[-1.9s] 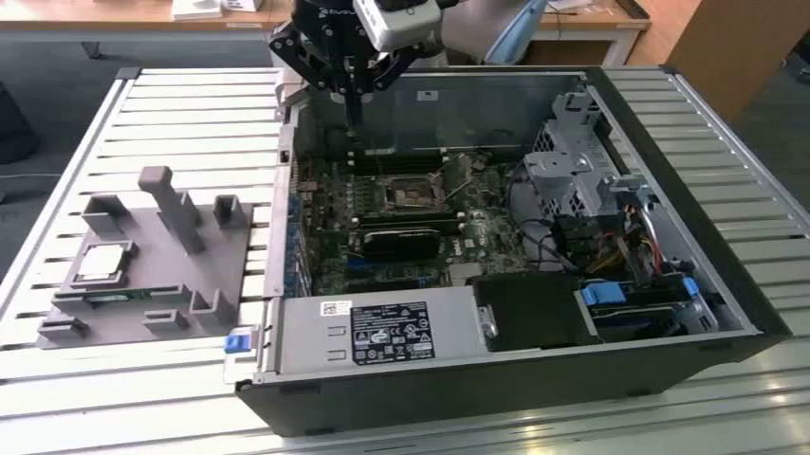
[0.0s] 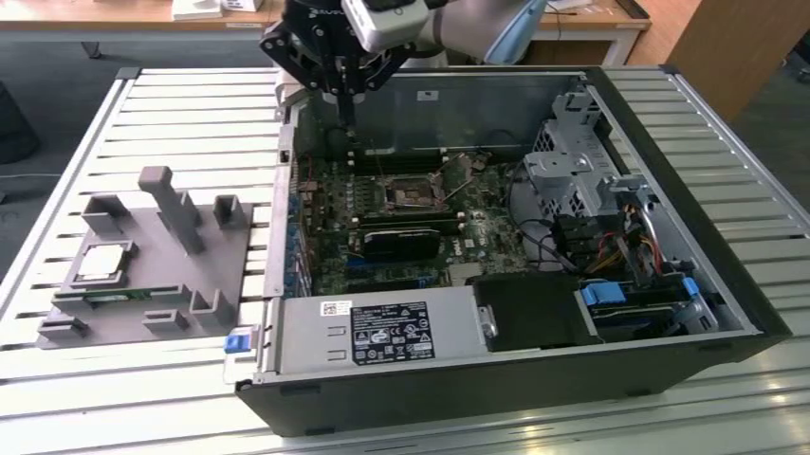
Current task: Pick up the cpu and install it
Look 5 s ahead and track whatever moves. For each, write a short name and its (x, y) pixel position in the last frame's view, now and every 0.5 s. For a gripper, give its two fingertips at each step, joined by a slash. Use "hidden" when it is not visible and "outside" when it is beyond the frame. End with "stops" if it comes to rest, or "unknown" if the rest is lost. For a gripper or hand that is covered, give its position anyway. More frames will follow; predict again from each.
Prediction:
gripper: (350, 135)/(349, 135) (347, 135)/(346, 135) (345, 135)/(344, 135) (343, 135)/(343, 135) (342, 136)/(341, 136) (340, 136)/(340, 136) (339, 136)/(338, 136) (337, 136)/(336, 136) (333, 136)/(332, 136) (328, 137)/(327, 137) (322, 137)/(322, 137)

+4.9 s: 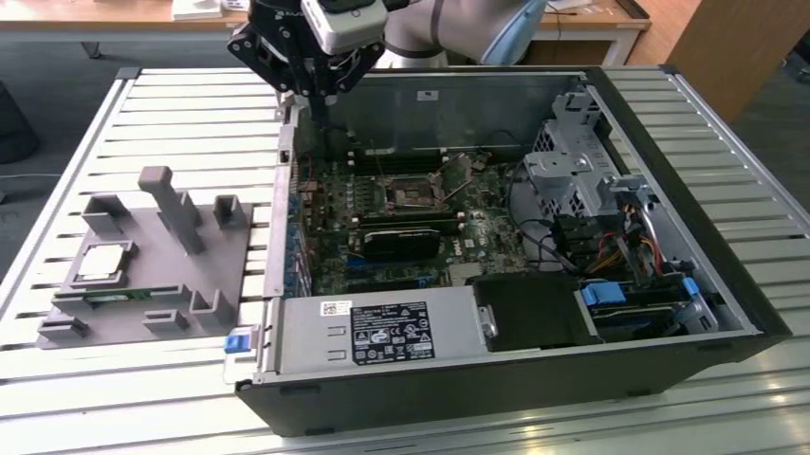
gripper: (323, 137)/(323, 137) (318, 138)/(318, 138) (314, 138)/(313, 138) (310, 138)/(309, 138) (306, 139)/(305, 139) (302, 139)/(301, 139) (297, 140)/(297, 140) (293, 140)/(293, 140) (290, 140)/(289, 140) stops

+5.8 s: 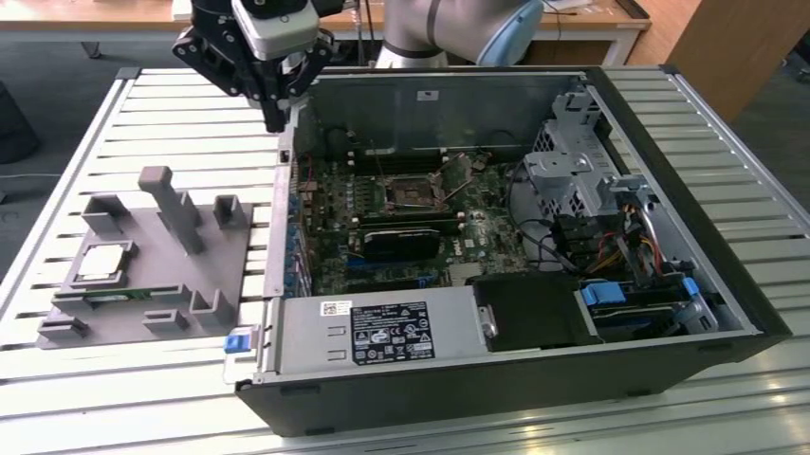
gripper: (280, 142)/(280, 142) (278, 142)/(277, 142) (275, 142)/(275, 142) (273, 142)/(272, 142) (270, 143)/(269, 143) (267, 143)/(266, 143) (263, 144)/(263, 144) (260, 144)/(259, 144) (256, 144)/(255, 144) (253, 145)/(252, 145) (249, 145)/(249, 145)

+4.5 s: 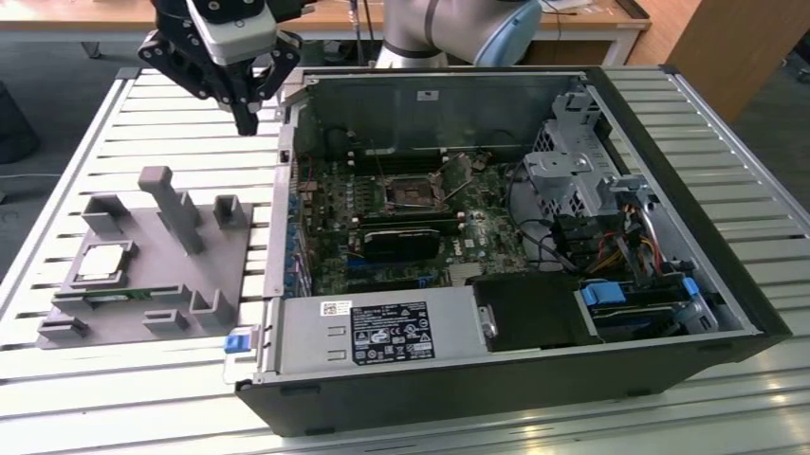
gripper: (253, 145)/(252, 145) (249, 145)/(249, 145) (246, 146)/(246, 146) (243, 146)/(242, 146) (227, 148)/(226, 148) (220, 148)/(219, 148) (212, 149)/(211, 149) (206, 150)/(206, 150) (201, 150)/(201, 150) (196, 151)/(196, 151) (191, 151)/(190, 151)

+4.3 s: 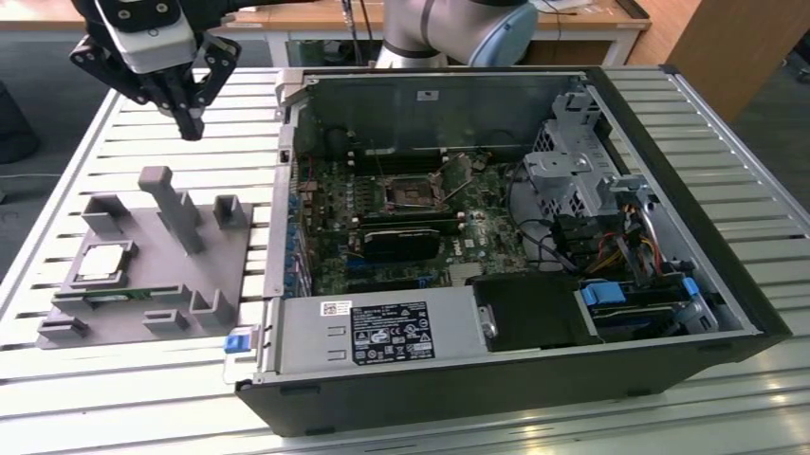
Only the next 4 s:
gripper: (198, 150)/(198, 150) (193, 151)/(193, 151) (188, 151)/(187, 151) (183, 152)/(182, 152) (177, 153)/(176, 153) (170, 153)/(169, 153) (161, 154)/(160, 154) (153, 155)/(152, 155) (145, 156)/(144, 156)

